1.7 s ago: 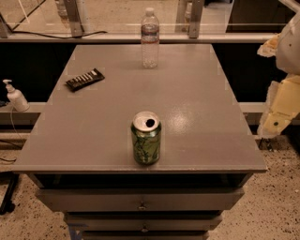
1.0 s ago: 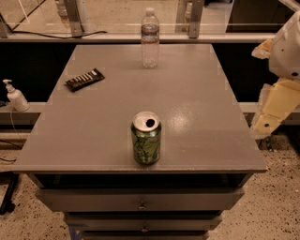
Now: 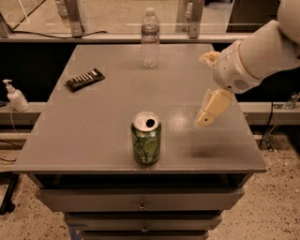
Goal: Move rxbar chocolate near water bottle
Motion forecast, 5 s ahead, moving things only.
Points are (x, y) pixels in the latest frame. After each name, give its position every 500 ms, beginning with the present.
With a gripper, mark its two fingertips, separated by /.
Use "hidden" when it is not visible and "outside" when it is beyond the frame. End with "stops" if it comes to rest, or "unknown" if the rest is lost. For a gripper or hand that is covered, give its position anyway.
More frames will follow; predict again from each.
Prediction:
black chocolate rxbar: (85, 80) (85, 80) (85, 80) (85, 80) (85, 80) (85, 80) (85, 80) (85, 80) (85, 80) (81, 80) (77, 80)
robot gripper: (196, 125)/(200, 59) (186, 124)/(194, 61) (179, 121)/(191, 61) (154, 108)/(174, 57) (132, 100)/(158, 56) (111, 95)/(141, 57) (91, 93)/(123, 58) (78, 91)/(110, 57) (71, 93)/(103, 60) (74, 87)/(96, 65) (77, 82)/(90, 70)

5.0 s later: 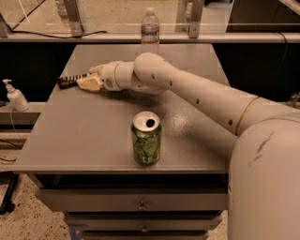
black chocolate rxbar: (77, 80) (82, 77) (90, 76) (103, 76) (134, 76) (169, 76) (179, 76) (177, 74) (175, 73) (173, 71) (170, 71)
robot gripper: (77, 82)/(90, 70) (84, 79)/(90, 72) (91, 78)/(96, 72) (105, 76)/(109, 71) (139, 74)/(142, 69) (175, 73)/(178, 68) (185, 72)/(188, 67) (183, 70)/(186, 66) (181, 68)/(184, 64) (179, 67)/(182, 63) (176, 67)/(180, 63)

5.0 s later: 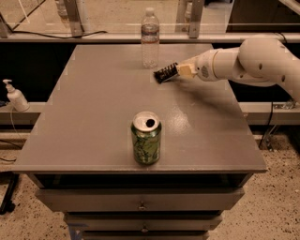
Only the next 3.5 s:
black chocolate rxbar: (170, 71) (166, 70) (162, 69) stops
robot gripper: (176, 67)/(180, 63) (172, 67)/(176, 63) (169, 66)/(172, 62) (168, 66)/(172, 62) (162, 72)/(181, 57) (160, 77)/(194, 50) (169, 73)/(203, 44) (186, 65)/(221, 33)

